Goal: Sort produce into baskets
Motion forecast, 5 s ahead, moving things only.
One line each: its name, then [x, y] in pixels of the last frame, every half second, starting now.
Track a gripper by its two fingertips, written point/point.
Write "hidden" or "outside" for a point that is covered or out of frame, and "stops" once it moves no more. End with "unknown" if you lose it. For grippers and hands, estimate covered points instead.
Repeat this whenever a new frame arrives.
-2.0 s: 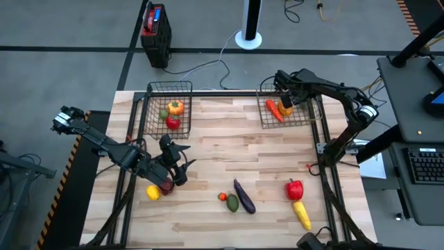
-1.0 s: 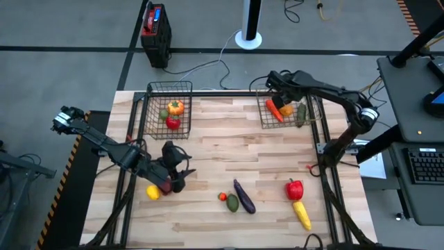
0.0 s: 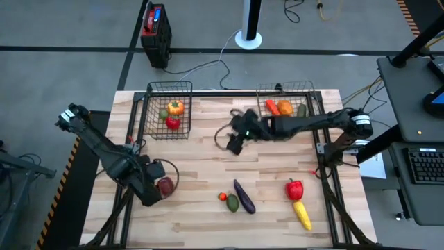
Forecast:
dark red round fruit: [165, 186] [165, 186] [171, 183] [177, 183] [180, 182] [182, 181] [190, 176] [204, 169] [210, 168] [211, 170] [212, 172]
robot's left gripper: [156, 178]/[159, 188] [158, 181]/[159, 186] [163, 181]/[164, 185] [166, 185]/[168, 189] [169, 187]/[170, 191] [170, 189]/[171, 192] [178, 181]/[179, 185] [192, 182]/[192, 187] [199, 188]/[199, 192] [192, 173]/[193, 178] [195, 166]/[197, 181]
robot's right gripper: [227, 134]/[232, 127] [199, 167]/[202, 156] [189, 183]/[189, 168] [180, 192]/[180, 176] [178, 194]/[179, 178] [179, 192]/[180, 180] [189, 183]/[189, 170] [206, 175]/[205, 161] [209, 175]/[208, 160] [212, 179]/[210, 163] [212, 180]/[210, 165]

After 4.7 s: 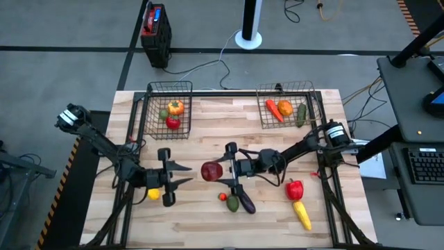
dark red round fruit: [212, 172] [212, 172] [212, 172] [212, 172] [212, 169] [207, 156] [196, 139] [178, 120] [170, 112] [167, 112] [165, 114]
robot's left gripper: [192, 170]/[193, 178] [198, 162]/[201, 180] [205, 163]/[207, 183] [209, 162]/[210, 181] [210, 162]/[210, 178] [206, 153]/[209, 168] [193, 131]/[200, 144] [173, 108]/[181, 120] [165, 105]/[173, 115] [158, 105]/[165, 115] [161, 109]/[163, 120]
robot's right gripper: [212, 180]/[210, 164] [212, 180]/[210, 165] [212, 180]/[210, 165] [212, 180]/[210, 165] [211, 179]/[209, 161] [209, 175]/[209, 157] [212, 162]/[216, 145] stops

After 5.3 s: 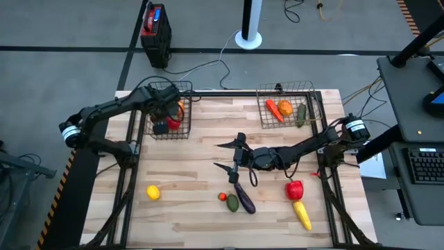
robot's left gripper: [162, 111]/[163, 122] [163, 113]/[164, 124] [163, 114]/[163, 125] [163, 114]/[164, 126] [162, 114]/[164, 126] [162, 114]/[164, 126] [161, 112]/[164, 126] [163, 109]/[167, 123] [175, 119]/[180, 135] [192, 153]/[193, 171] [211, 172]/[212, 189]
robot's right gripper: [214, 162]/[217, 146] [214, 162]/[217, 146] [214, 162]/[217, 146] [214, 162]/[217, 146] [214, 162]/[217, 146] [214, 162]/[217, 146] [214, 162]/[217, 146] [214, 162]/[217, 146] [214, 165]/[217, 148] [230, 172]/[232, 156] [242, 170]/[244, 152]

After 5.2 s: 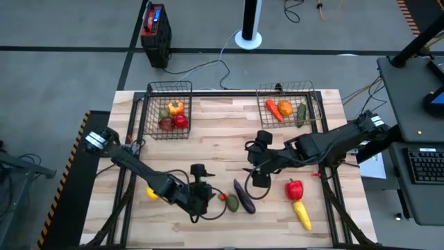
small red strawberry: [222, 197] [222, 197] [222, 197] [222, 197] [222, 197] [222, 196] [221, 189] [212, 173] [206, 169] [208, 169] [196, 153]
robot's left gripper: [215, 176]/[215, 193] [221, 186]/[220, 201] [224, 189]/[222, 204] [223, 189]/[222, 204] [223, 189]/[222, 204] [223, 191]/[222, 201] [221, 187]/[221, 192] [212, 169]/[213, 174] [206, 167]/[207, 173] [210, 167]/[211, 172] [204, 160]/[204, 165]
robot's right gripper: [244, 168]/[246, 151] [245, 169]/[247, 151] [246, 169]/[248, 152] [245, 169]/[248, 152] [245, 169]/[248, 152] [245, 169]/[248, 152] [246, 169]/[248, 152] [242, 171]/[243, 155] [228, 179]/[228, 161] [214, 178]/[213, 162] [215, 167]/[218, 150]

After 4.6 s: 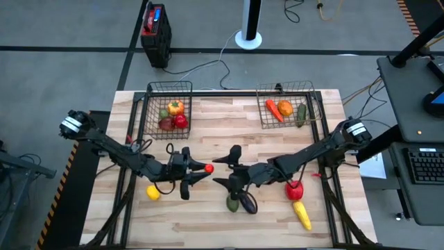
small red strawberry: [209, 169] [193, 149] [164, 117] [157, 107] hidden hidden hidden hidden hidden hidden hidden
robot's left gripper: [210, 167]/[211, 172] [199, 153]/[199, 158] [166, 116]/[169, 119] [155, 106]/[159, 109] [158, 102]/[161, 105] [160, 108]/[162, 113] [163, 109]/[165, 114] [164, 111]/[166, 116] [164, 109]/[167, 116] [169, 118]/[173, 125] [181, 137]/[185, 146]
robot's right gripper: [213, 178]/[213, 161] [215, 167]/[218, 149] [215, 167]/[218, 149] [215, 166]/[218, 149] [215, 166]/[218, 149] [216, 166]/[219, 149] [216, 167]/[219, 149] [216, 167]/[219, 149] [216, 166]/[219, 149] [217, 167]/[221, 150] [227, 168]/[232, 151]

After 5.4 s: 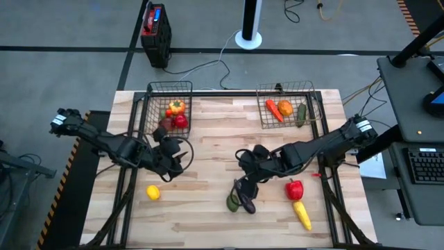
yellow corn cob: [302, 215] [302, 215] [302, 215] [302, 215] [302, 215] [302, 215] [300, 217] [262, 210] [250, 137] [271, 97] [271, 99]
robot's right gripper: [238, 180]/[244, 165] [281, 201]/[290, 188] [300, 208]/[312, 197] [299, 223]/[310, 214] [298, 224]/[309, 214] [299, 222]/[307, 215] [301, 225]/[306, 220] [264, 219]/[267, 213] [239, 148]/[243, 143] [269, 100]/[274, 97] [269, 100]/[275, 97]

